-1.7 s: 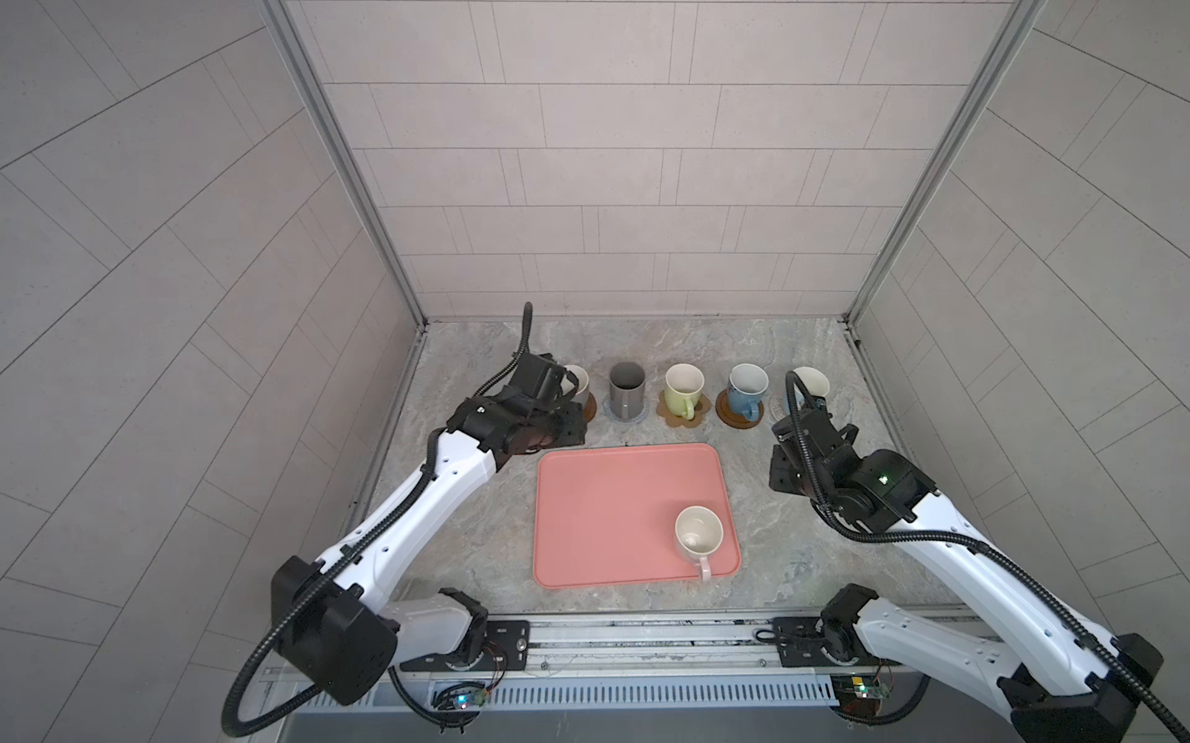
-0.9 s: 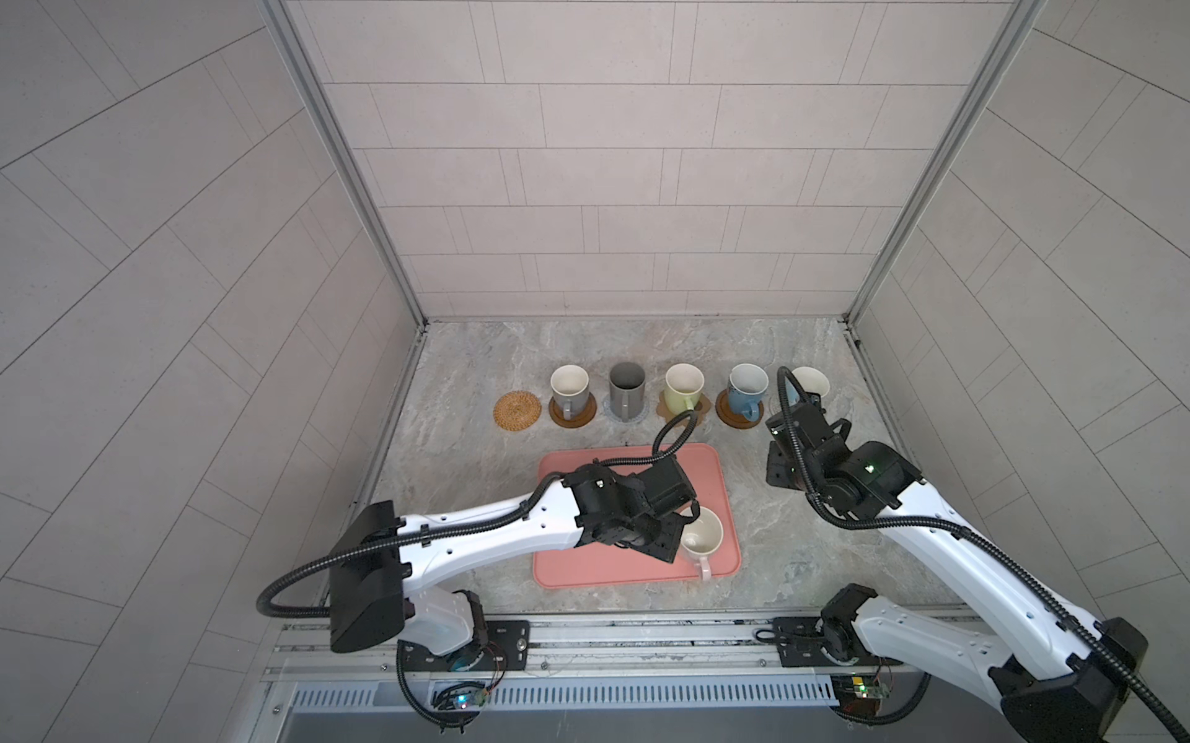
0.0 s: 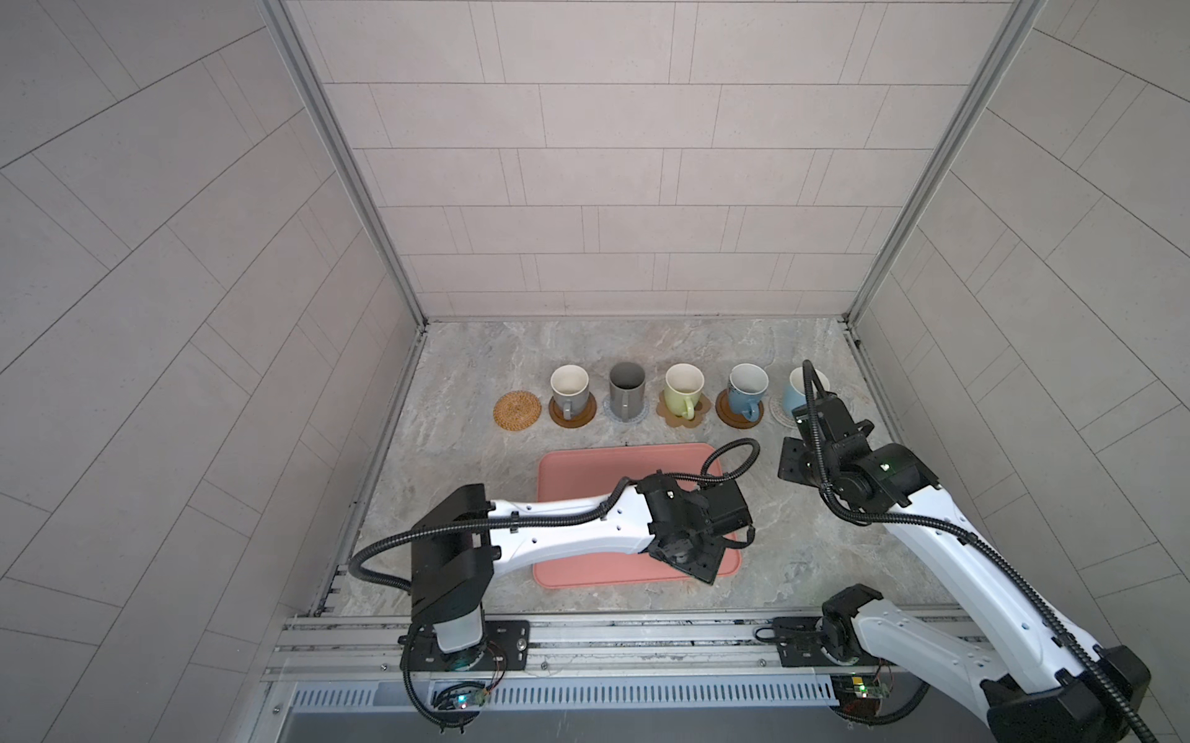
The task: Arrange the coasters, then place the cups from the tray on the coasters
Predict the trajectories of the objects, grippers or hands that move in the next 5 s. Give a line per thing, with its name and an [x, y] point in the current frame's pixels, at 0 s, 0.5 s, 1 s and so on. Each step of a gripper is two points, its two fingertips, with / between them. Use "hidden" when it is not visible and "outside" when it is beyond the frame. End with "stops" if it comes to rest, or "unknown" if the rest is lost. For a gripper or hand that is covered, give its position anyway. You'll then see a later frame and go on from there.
left gripper: [699, 539]/[699, 563] [699, 542]/[699, 564] [699, 545]/[699, 564] [699, 551]/[699, 562] [696, 549]/[696, 557] [658, 517]/[660, 525] [601, 482]/[605, 488] [545, 455]/[552, 459] [518, 432]/[526, 435] [506, 412]/[513, 414] [504, 403]/[512, 405]
right gripper: [796, 418]/[820, 411] [799, 420]/[824, 413] [802, 423]/[828, 415] [805, 426]/[832, 418] [808, 428]/[834, 421] [809, 429]/[835, 422] [811, 430]/[837, 422] stops

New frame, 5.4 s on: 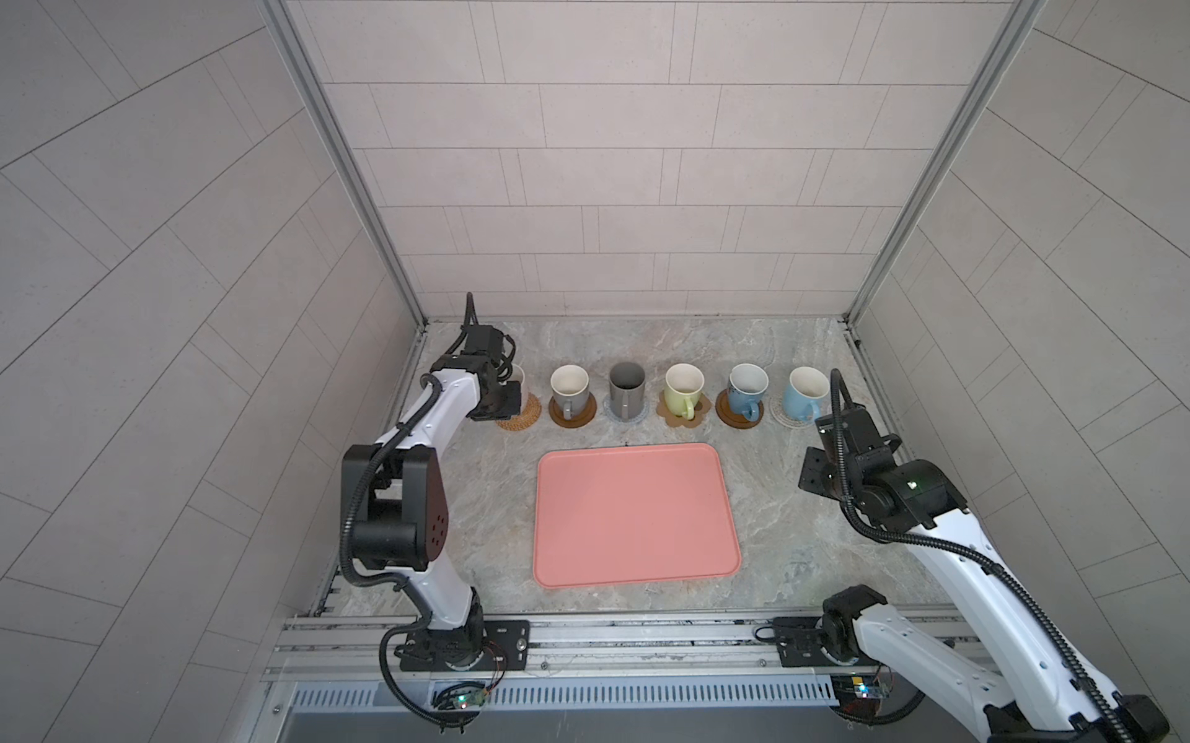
left gripper: [498, 401]/[506, 403] [501, 404]/[509, 406] [502, 406]/[509, 408] [499, 406]/[511, 409] [495, 404]/[513, 409] [489, 402]/[513, 408] [458, 388]/[488, 394] [443, 416]/[472, 419] [449, 415]/[476, 415] [462, 410]/[487, 411] [470, 407]/[494, 409]
right gripper: [818, 433]/[844, 425] [820, 433]/[846, 425] [821, 434]/[847, 427] [825, 436]/[851, 429] [828, 438]/[854, 431] [832, 440]/[858, 432] [847, 430]/[875, 425] [836, 422]/[866, 420] [817, 439]/[845, 438] [820, 432]/[848, 433] [810, 415]/[838, 418]

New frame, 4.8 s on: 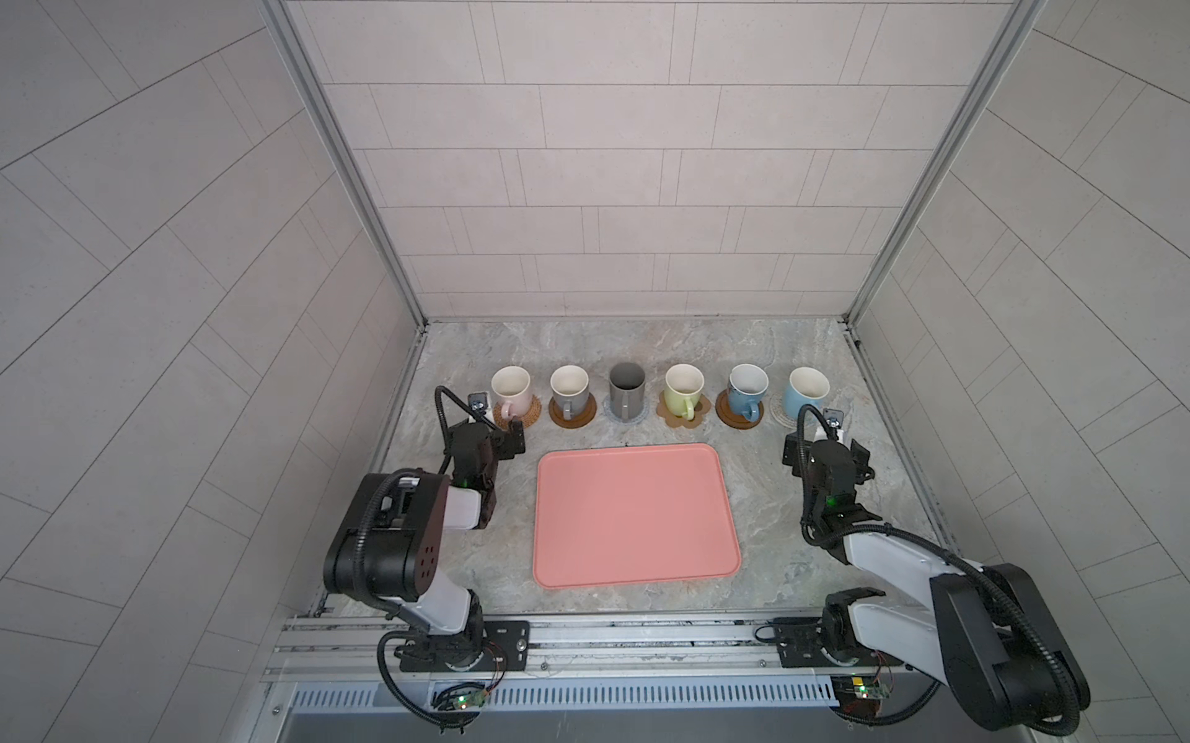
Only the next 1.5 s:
right gripper: [816, 424]/[844, 425] [802, 408]/[830, 411] [792, 405]/[820, 406] [792, 403]/[820, 405]

